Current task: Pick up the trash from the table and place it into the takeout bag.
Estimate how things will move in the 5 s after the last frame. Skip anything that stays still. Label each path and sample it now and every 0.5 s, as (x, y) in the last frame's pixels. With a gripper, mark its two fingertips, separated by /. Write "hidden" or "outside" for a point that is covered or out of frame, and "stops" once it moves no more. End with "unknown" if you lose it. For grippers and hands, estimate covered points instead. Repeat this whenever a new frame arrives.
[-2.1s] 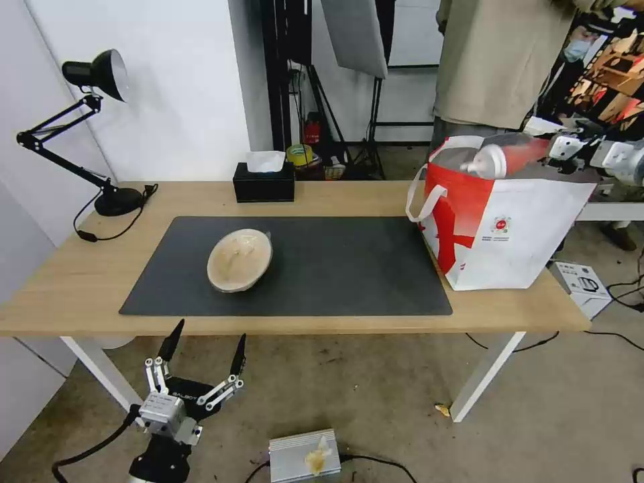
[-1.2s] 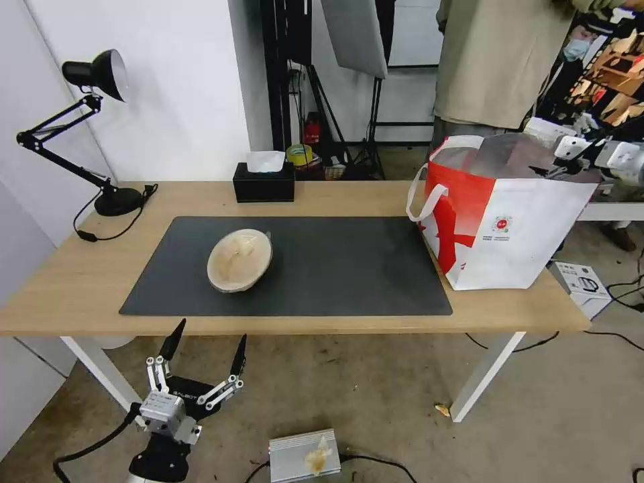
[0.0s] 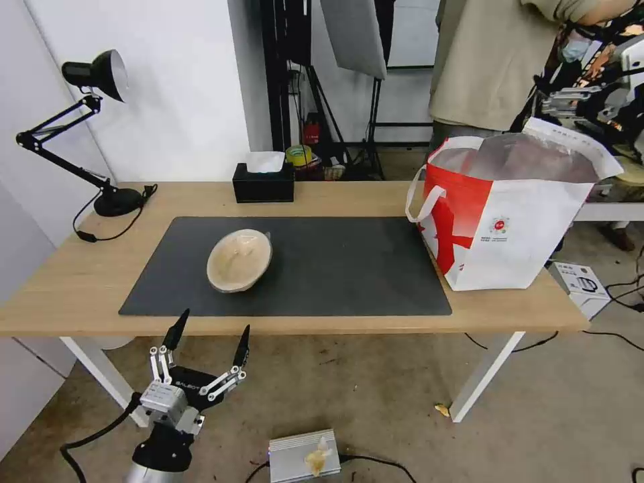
robot's left gripper: (186, 314)/(248, 330) (177, 300)/(243, 312) (189, 293)/(251, 305) (202, 289)/(260, 302) (212, 288)/(268, 303) (217, 292)/(273, 309) (215, 292)/(270, 309) (215, 293)/(270, 310) (209, 265)/(262, 285) (220, 235)/(267, 258) (244, 222)/(284, 250)
robot's right gripper: (613, 35)/(536, 77) (519, 89)/(456, 115) (500, 138)/(440, 159) (495, 203)/(438, 221) (471, 261)/(418, 280) (454, 282)/(402, 304) (450, 292)/(398, 316) stops

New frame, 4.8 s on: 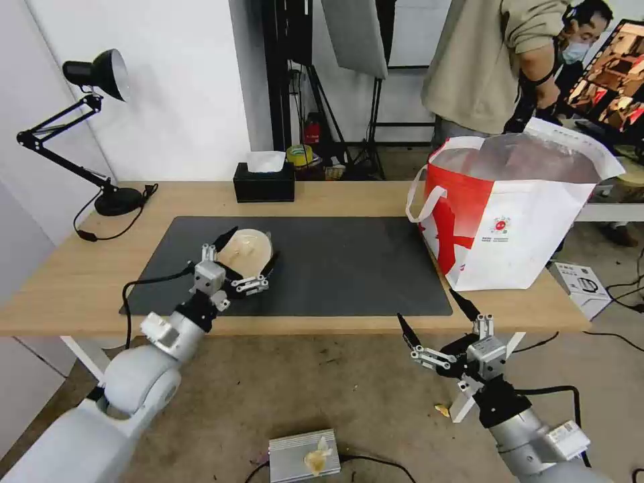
robot's left gripper: (235, 229)/(278, 254) (245, 230)/(283, 259) (233, 241)/(269, 273) (229, 250)/(263, 282) (229, 256)/(262, 287) (236, 262)/(268, 292) (232, 261)/(263, 290) (229, 262)/(259, 290) (225, 259)/(256, 287) (231, 257)/(252, 277) (244, 267)/(248, 270)

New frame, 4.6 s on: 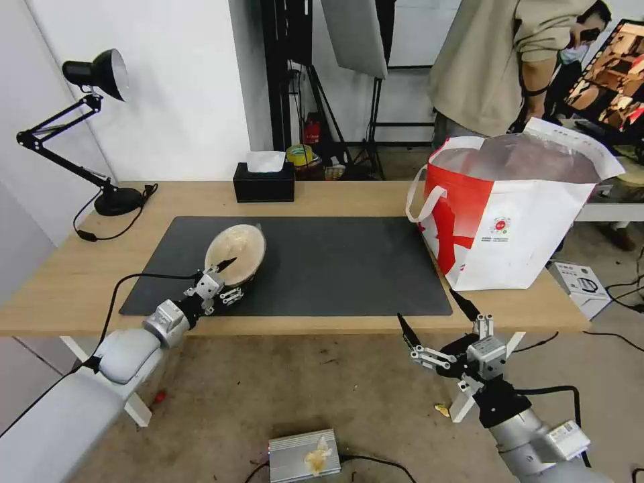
beige disposable bowl: (235, 256) (234, 256) (233, 256) (235, 252) (239, 231) (227, 222) (253, 195) (267, 177) (295, 156) (335, 143) (374, 133)
robot's left gripper: (236, 259)/(252, 274) (245, 268)/(246, 269) (247, 270)/(247, 270) (250, 263)/(251, 263) (258, 245)/(259, 246) (242, 243)/(243, 244) (268, 219)/(269, 220) (283, 207)/(284, 208) (310, 190)/(311, 191) (346, 179)/(347, 181) (384, 167)/(384, 168)

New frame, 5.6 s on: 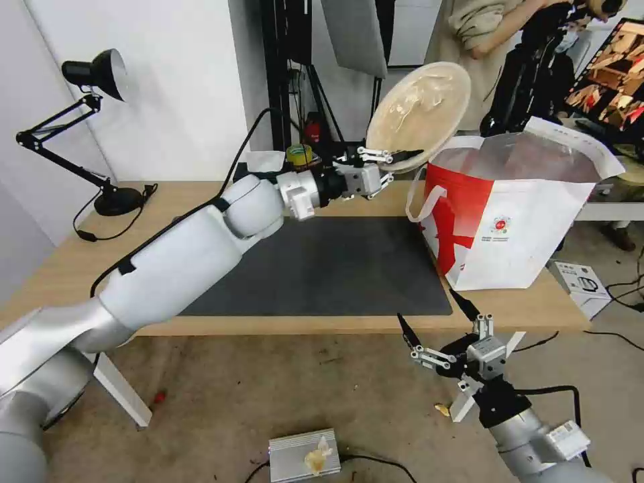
beige disposable bowl: (419, 118) (446, 109) (461, 115) (479, 117) (484, 126) (474, 151) (470, 165) hidden hidden hidden hidden
robot's left gripper: (422, 152)/(422, 153) (443, 143)/(443, 144) (459, 149)/(459, 150) (487, 146)/(487, 147) (479, 152)/(479, 153) (471, 181)/(470, 182) (469, 195)/(469, 196) (475, 191)/(474, 192) (487, 179)/(482, 195) (492, 171)/(482, 201) (500, 149)/(491, 185)

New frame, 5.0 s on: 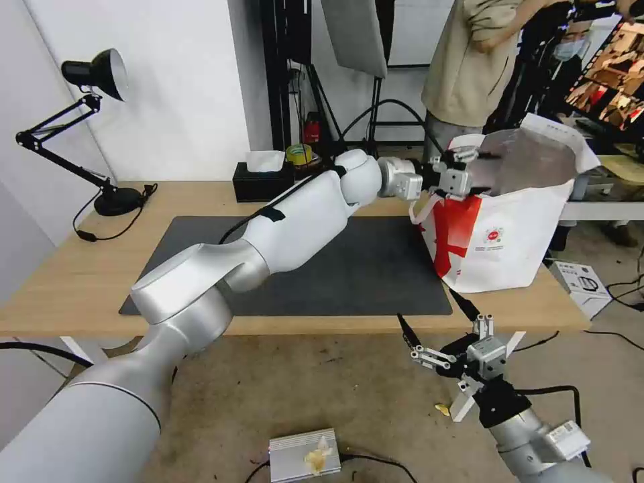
robot's left gripper: (500, 149)/(491, 185) (495, 67)/(507, 124) (434, 62)/(469, 105) (381, 112)/(418, 138) (341, 133)/(377, 153) (295, 181)/(327, 207) (271, 213)/(306, 242) (247, 244)/(289, 272) (233, 287)/(281, 310) (217, 311)/(266, 334) (214, 313)/(262, 337)

